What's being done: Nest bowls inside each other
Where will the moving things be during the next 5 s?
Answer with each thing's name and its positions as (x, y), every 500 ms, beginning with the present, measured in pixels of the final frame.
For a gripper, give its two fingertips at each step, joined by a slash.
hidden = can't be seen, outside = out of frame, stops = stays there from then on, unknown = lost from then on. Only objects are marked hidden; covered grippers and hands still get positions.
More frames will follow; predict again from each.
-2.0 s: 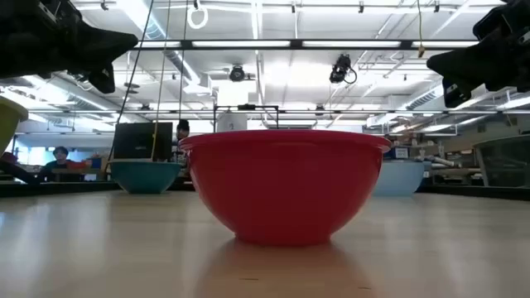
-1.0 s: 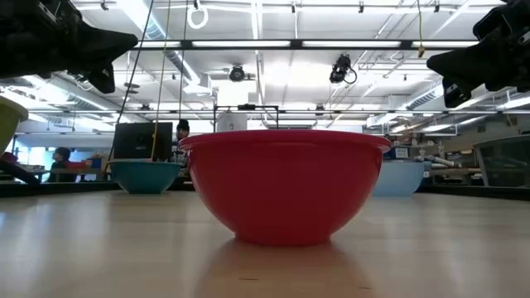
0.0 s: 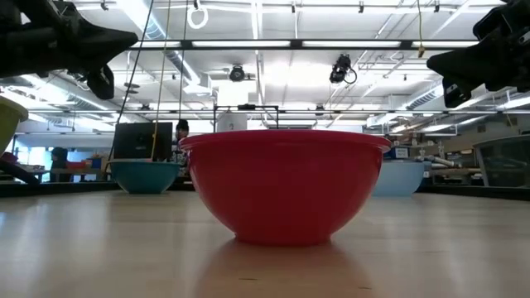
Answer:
light blue bowl: (393, 178) (393, 178) (393, 178) (393, 178) (393, 178) (379, 169) (344, 148) (307, 131) (271, 114) (224, 102) (152, 110)
robot's left gripper: (136, 38)/(136, 38) (138, 35)/(138, 35) (153, 54)/(153, 54) (173, 68)/(177, 58) (166, 74)/(174, 58) (169, 92)/(179, 80) (169, 92)/(180, 80) (216, 84)/(227, 69) (227, 101)/(240, 94) (224, 105)/(225, 104) (150, 113)/(150, 113)
robot's right gripper: (430, 64)/(427, 66) (424, 51)/(422, 52) (415, 84)/(416, 86) (392, 37)/(392, 39) (397, 102)/(400, 104) (409, 162)/(430, 161) (398, 175)/(401, 175) (339, 132)/(340, 132) (295, 108)/(297, 109) (282, 80)/(288, 82) (287, 34)/(297, 45)

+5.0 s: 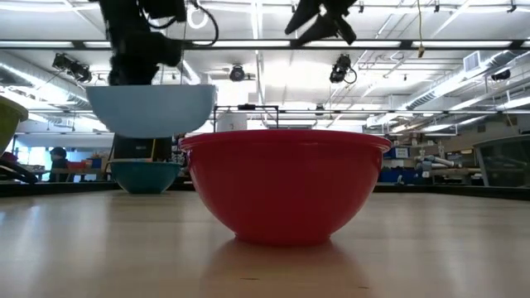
teal bowl: (145, 176) (145, 176) (145, 176) (145, 176) (145, 176) (145, 176) (147, 175) (184, 133) (210, 134) (240, 116) (248, 111)
light blue bowl: (152, 110) (25, 35) (4, 94) hidden hidden hidden hidden hidden hidden hidden hidden
robot's left gripper: (150, 113)/(150, 113) (4, 75)/(4, 75) outside (43, 79)/(23, 55) (150, 120)/(149, 119) (154, 165)/(153, 166) (153, 172)/(153, 172) (166, 122)/(165, 122) (180, 134)/(178, 135) (215, 121)/(213, 122) (230, 113)/(229, 114)
robot's right gripper: (287, 34)/(297, 45) (280, 62)/(291, 72) (255, 101)/(269, 111) (262, 92)/(275, 102) (266, 95)/(279, 106) (271, 97)/(285, 107) (283, 105)/(296, 113) (274, 103)/(285, 111) (254, 86)/(264, 97) (260, 94)/(274, 105) (265, 98)/(280, 111)

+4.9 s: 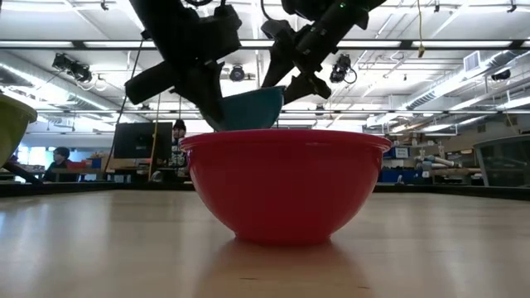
teal bowl: (246, 112) (255, 108) (268, 112) (190, 50) (31, 20) hidden hidden hidden hidden hidden hidden
robot's left gripper: (224, 117)/(223, 118) (237, 109)/(235, 111) (252, 56)/(253, 55) (151, 15)/outside (124, 21)/(125, 4) (119, 20)/(121, 1) (150, 13)/outside (185, 24)/outside (222, 20)/outside (204, 38)/(206, 10) (228, 58)/(239, 36)
robot's right gripper: (261, 94)/(275, 107) (274, 105)/(284, 114) (285, 114)/(286, 115) (219, 83)/(221, 85) (65, 48)/(68, 51) (12, 76)/(60, 110) (264, 73)/(290, 81) (449, 61)/(466, 66) outside outside (355, 91)/(355, 92)

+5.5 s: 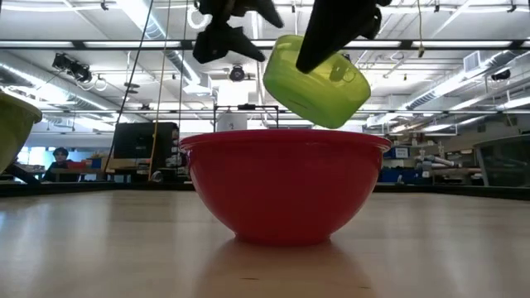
red bowl: (285, 187) (285, 187) (285, 187) (285, 187) (285, 187) (283, 187) (323, 155) (305, 158) (269, 173) (198, 89) (63, 28)
translucent green bowl: (316, 82) (306, 80) (259, 79) (28, 8) hidden hidden hidden hidden hidden hidden hidden
robot's left gripper: (263, 59)/(279, 27) (276, 92)/(293, 69) (254, 98)/(254, 97) (65, 13)/(65, 13) outside outside outside (7, 73)/outside (23, 73)/outside (22, 74)/outside (78, 58)/(74, 43)
robot's right gripper: (301, 71)/(301, 72) (292, 67)/(293, 67) outside/(263, 7) outside/(307, 7) (338, 99)/(359, 110) (333, 140)/(356, 156) (309, 167)/(318, 174) (257, 107)/(262, 111) (279, 93)/(309, 134) (261, 152)/(265, 157) (107, 49)/(111, 53)

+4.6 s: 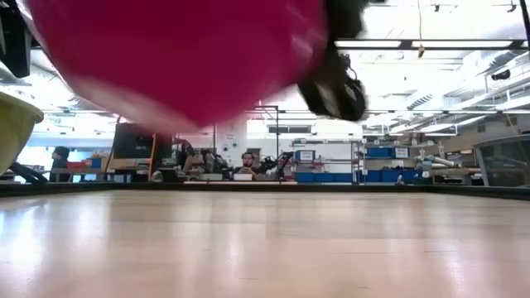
red bowl: (174, 43) (35, 25) hidden hidden hidden (12, 81) hidden hidden hidden hidden hidden
robot's left gripper: (22, 74)/outside (93, 52)/(92, 37) (105, 48)/(106, 34) (105, 47)/(104, 35) (107, 42)/(106, 32) (112, 39)/(111, 28) (124, 31)/(125, 20) outside outside outside outside
robot's right gripper: (223, 112)/(227, 117) (79, 50)/(82, 54) outside (33, 24)/(73, 58) outside (101, 104)/(102, 105) (43, 57)/(45, 59) (87, 75)/(88, 76) (114, 74)/(115, 75) (184, 50)/(185, 51) outside

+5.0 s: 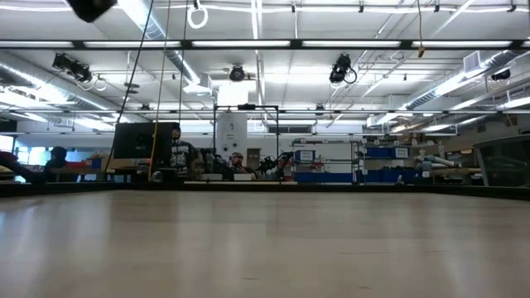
robot's left gripper: outside (200, 1)/outside (183, 37)/(183, 36) (166, 47)/(166, 46) (159, 57)/(158, 56) (154, 51)/(154, 51) (145, 72)/(145, 71) (146, 77)/(145, 77) stops
robot's right gripper: outside outside outside (409, 27)/(409, 27) (415, 57)/(415, 57) (410, 61)/(410, 61) stops

